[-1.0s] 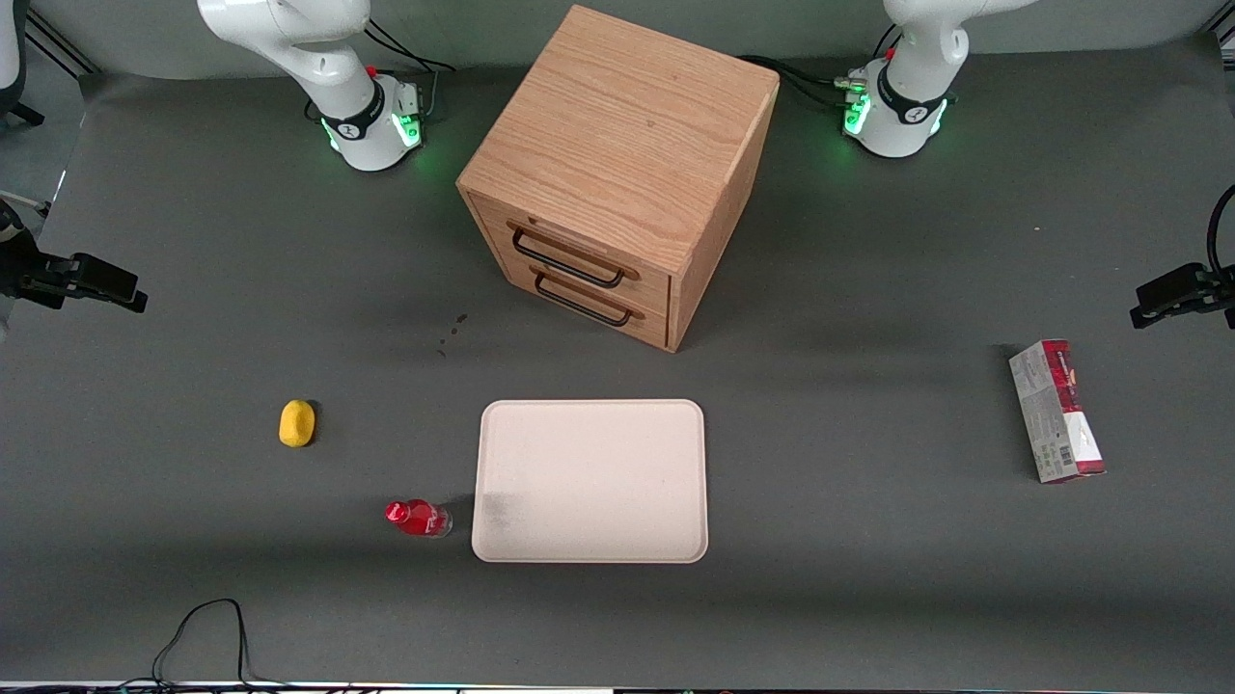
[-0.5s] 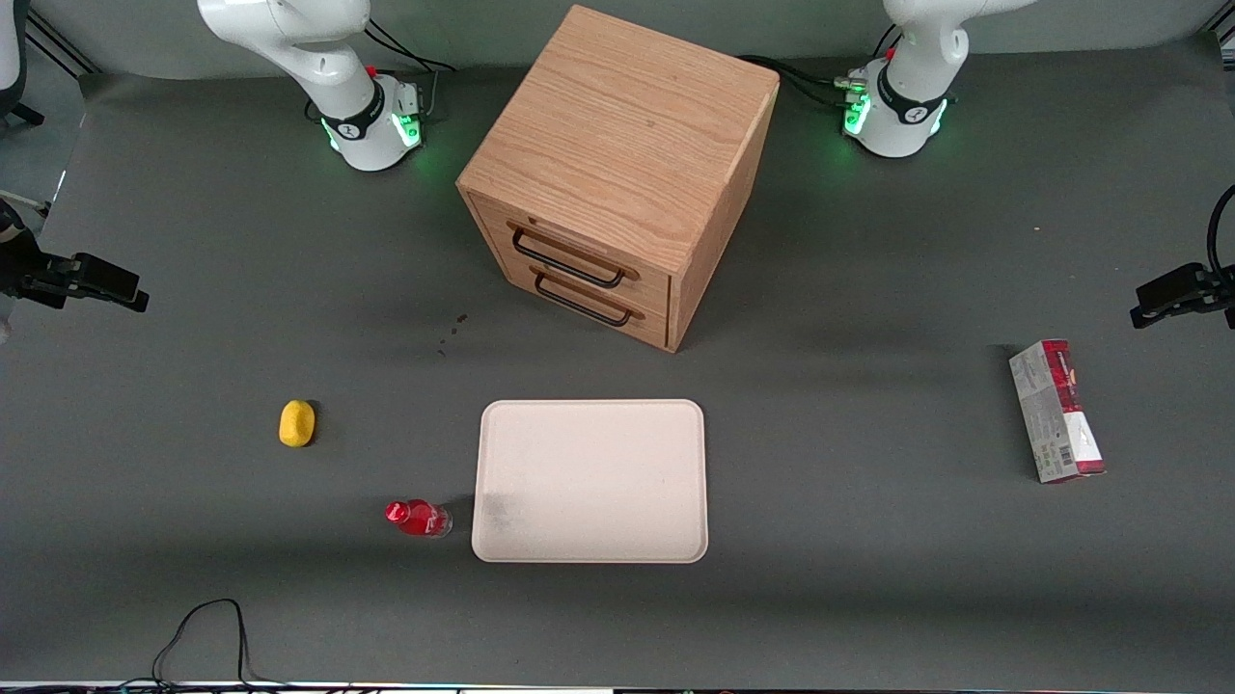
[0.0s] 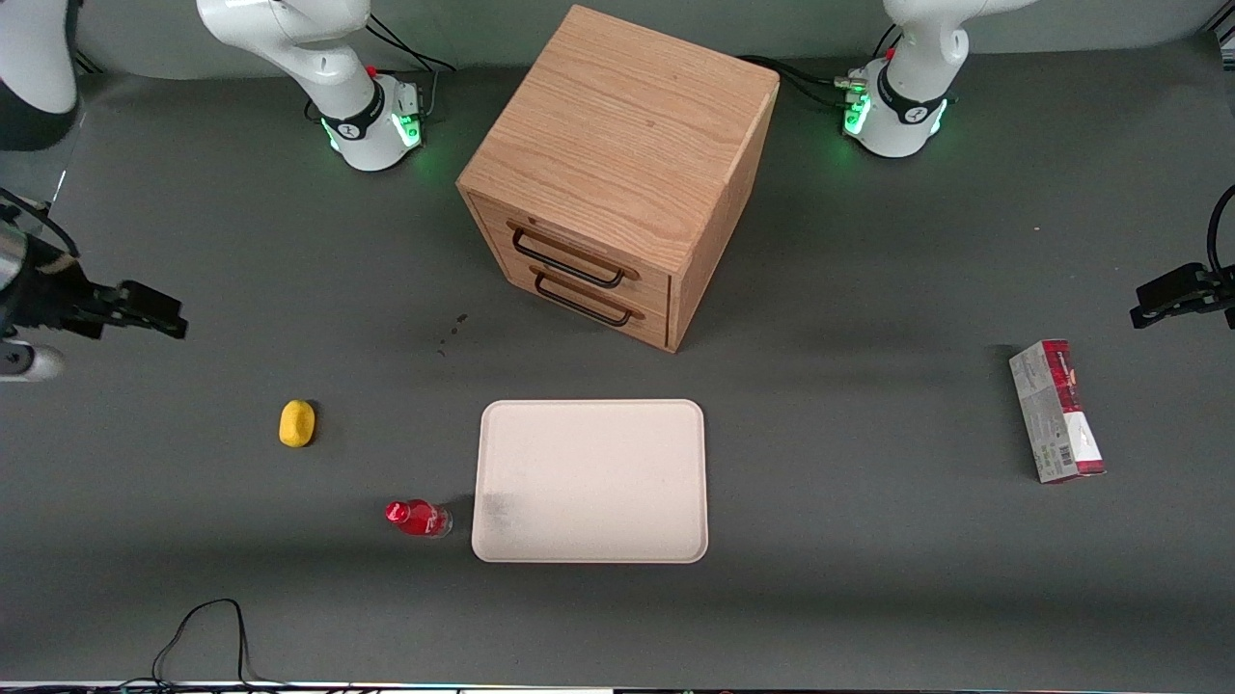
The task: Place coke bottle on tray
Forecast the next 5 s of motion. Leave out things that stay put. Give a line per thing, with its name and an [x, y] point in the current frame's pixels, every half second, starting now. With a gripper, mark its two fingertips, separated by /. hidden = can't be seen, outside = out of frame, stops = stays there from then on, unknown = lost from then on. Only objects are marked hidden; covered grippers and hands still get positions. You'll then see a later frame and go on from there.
red coke bottle: [419, 519] [419, 519] [419, 519] [419, 519] [419, 519] [419, 519] [419, 519] [395, 493] [362, 457] [329, 421] [400, 399]
gripper: [105, 331]/[182, 331] [238, 410]/[316, 404] [281, 451]/[354, 445] [321, 491]/[389, 484] [357, 519]/[420, 513] [369, 520]/[429, 513] [382, 519]/[423, 515] [392, 517]/[413, 515] [355, 492]/[377, 490] [284, 408]/[311, 404] [358, 370]/[385, 363]

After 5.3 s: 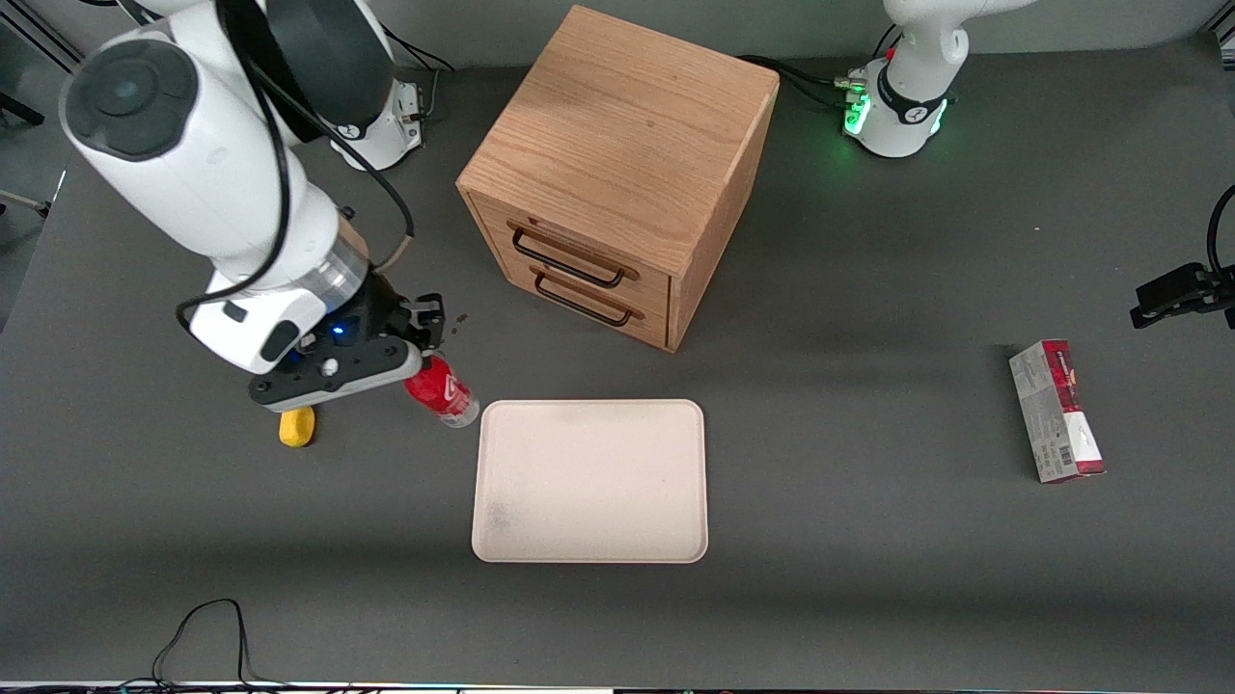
red coke bottle: [438, 387] [479, 462] [487, 481] [495, 500] stops
gripper: [399, 370]/[426, 363] [448, 455]/[471, 449] [469, 491]/[489, 486] [469, 498]/[490, 494] [445, 504]/[506, 491] [381, 432]/[453, 419] [257, 331]/[340, 326] [166, 301]/[247, 304] [87, 290]/[163, 297] [102, 297]/[172, 303] [77, 300]/[150, 302]

